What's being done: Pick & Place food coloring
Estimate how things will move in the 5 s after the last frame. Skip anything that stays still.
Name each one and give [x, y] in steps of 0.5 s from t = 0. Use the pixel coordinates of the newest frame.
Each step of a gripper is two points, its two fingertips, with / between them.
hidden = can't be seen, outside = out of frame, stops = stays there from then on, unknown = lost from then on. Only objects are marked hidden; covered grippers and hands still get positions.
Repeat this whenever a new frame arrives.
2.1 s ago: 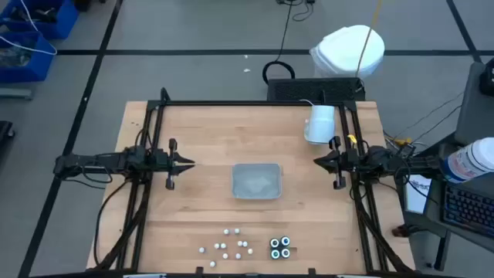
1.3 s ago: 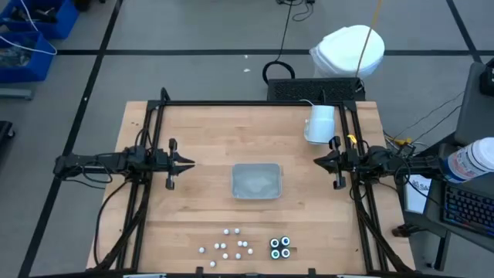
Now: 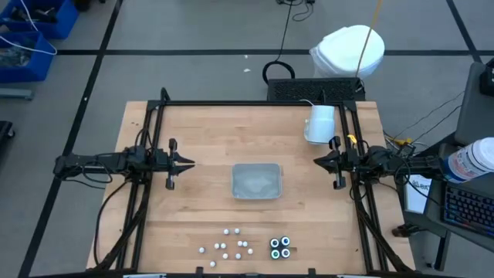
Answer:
robot's right gripper: [311, 163]/[311, 163] [311, 163]/[311, 163] [311, 163]/[311, 163] [311, 163]/[311, 163] [311, 163]/[311, 163] [312, 162]/[312, 162] [313, 161]/[313, 161] [309, 174]/[309, 174] [306, 211]/[306, 211] [295, 240]/[295, 240] [296, 260]/[296, 249]

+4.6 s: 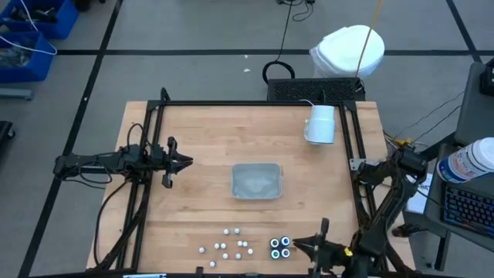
dark blue food coloring bottle: [285, 253] [285, 253] [285, 253] [285, 253] [285, 253] [285, 255] [286, 256] [285, 256] [285, 253] [285, 254] [289, 242]
blue food coloring bottle: [285, 242] [285, 242] [285, 242] [285, 242] [284, 243] [284, 244] [285, 245] [283, 240] [275, 223] [267, 217] [266, 218]
robot's right gripper: [293, 242]/[293, 241] [296, 266]/[295, 253] [292, 260]/[292, 248] [288, 258]/[287, 246] [285, 258]/[284, 247] [286, 262]/[284, 250] [287, 264]/[286, 252] [285, 260]/[284, 249] [284, 259]/[282, 248] [284, 258]/[283, 251] [288, 246]/[287, 239]

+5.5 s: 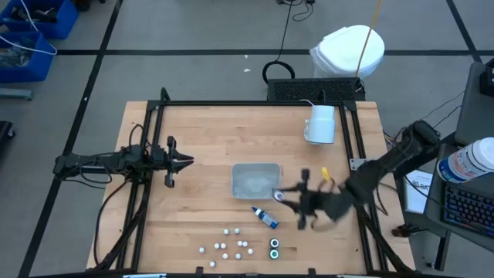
dark blue food coloring bottle: [279, 195] [250, 178] [240, 174] stops
robot's right gripper: [276, 198]/[277, 191] [243, 177]/[244, 171] [236, 174]/[237, 169] [238, 173]/[238, 167] [236, 172]/[237, 167] [235, 175]/[237, 166] [235, 175]/[237, 163] [261, 196]/[263, 181] [281, 223]/[282, 209] [284, 222]/[284, 208] [276, 238]/[272, 224]

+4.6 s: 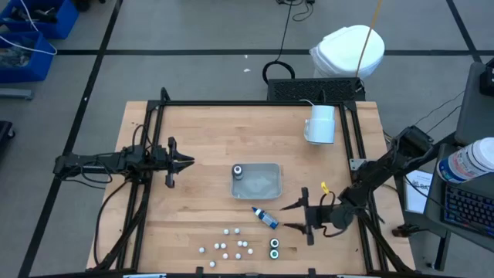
dark food coloring bottle: [274, 243] [274, 243] [273, 243] [272, 242] [272, 242] [272, 241] [269, 238] [258, 214] [244, 192] [238, 184] [238, 183]
robot's right gripper: [282, 223]/[281, 210] [277, 241]/[273, 227] [276, 245]/[271, 231] [275, 246]/[270, 233] [273, 250]/[268, 237] [272, 246]/[268, 237] [270, 243]/[267, 237] [264, 224]/[262, 216] [240, 189]/[239, 182] [236, 184]/[236, 178] [237, 183]/[238, 176]

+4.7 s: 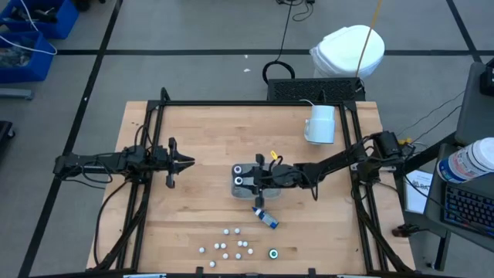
robot's right gripper: [236, 183]/[237, 177] [237, 184]/[237, 178] [236, 184]/[237, 178] [235, 184]/[236, 176] [235, 184]/[236, 172] [252, 201]/[252, 186] [279, 223]/[279, 207] [282, 229]/[281, 215] [277, 245]/[272, 230] [273, 265]/[266, 251] [273, 261]/[267, 247]

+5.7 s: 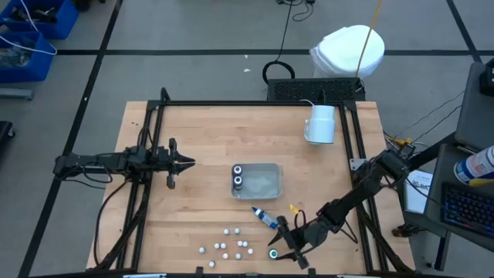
green food coloring bottle: [273, 253] [271, 251] [269, 249] [267, 246] [255, 188] [249, 166] [247, 170] stops
robot's right gripper: [274, 260]/[268, 247] [273, 261]/[267, 248] [269, 254]/[266, 245] [266, 250]/[263, 244] [251, 176]/[251, 170] [245, 166]/[246, 161] [244, 170]/[245, 165] [243, 172]/[245, 167] [241, 173]/[244, 164] [249, 175]/[250, 164] [263, 224]/[263, 211]

